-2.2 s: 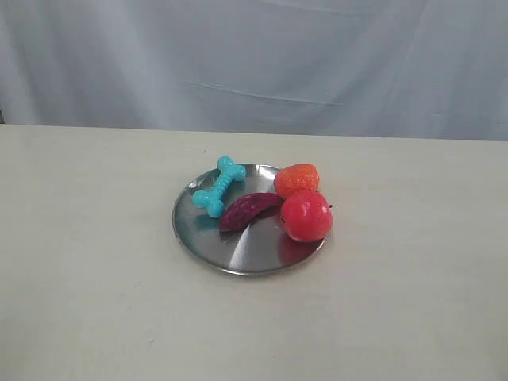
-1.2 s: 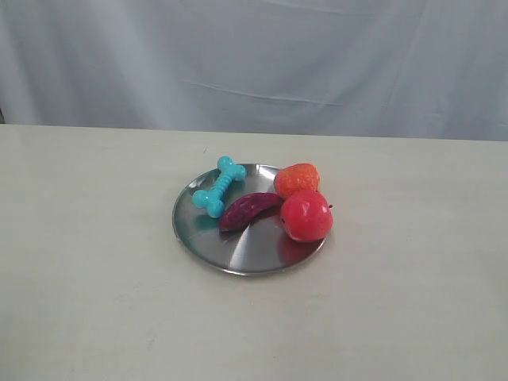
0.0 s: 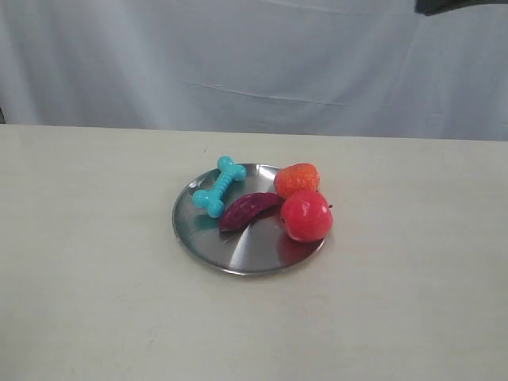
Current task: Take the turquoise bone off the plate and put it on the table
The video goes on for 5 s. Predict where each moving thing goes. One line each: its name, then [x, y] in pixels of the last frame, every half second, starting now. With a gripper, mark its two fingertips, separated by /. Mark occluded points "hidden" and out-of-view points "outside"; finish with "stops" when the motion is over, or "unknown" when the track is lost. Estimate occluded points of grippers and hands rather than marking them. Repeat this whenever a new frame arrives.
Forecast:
turquoise toy bone: [219, 187] [219, 187] [219, 187] [219, 187] [218, 186] [215, 186] [211, 186] [227, 128] [302, 36] [415, 35] [469, 94]
red toy apple: [306, 216] [306, 216] [306, 216] [306, 216] [307, 215] [309, 209] [311, 203] [312, 200] [312, 198] stops
orange toy fruit: [297, 182] [297, 182] [297, 182] [297, 182] [296, 181] [293, 176] [289, 171] stops
robot's right gripper: outside [298, 39]/[299, 40] [219, 145]/[254, 144] [213, 181]/[252, 178] [189, 189]/[231, 188] [196, 187]/[230, 189] [204, 187]/[221, 188] [197, 135]/[216, 133] [283, 25]/[308, 19] outside [458, 100]/[479, 99]

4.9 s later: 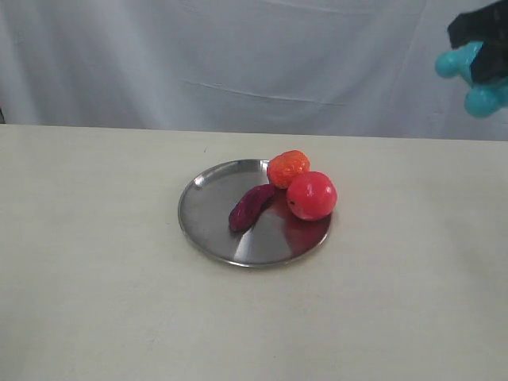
turquoise toy bone: [476, 78] [438, 160] [399, 242] stops
robot's right gripper: [475, 70]/[498, 68] [408, 188]/[425, 188] [392, 239]/[406, 238] [379, 232]/[410, 233] [412, 87]/[412, 87] outside stops

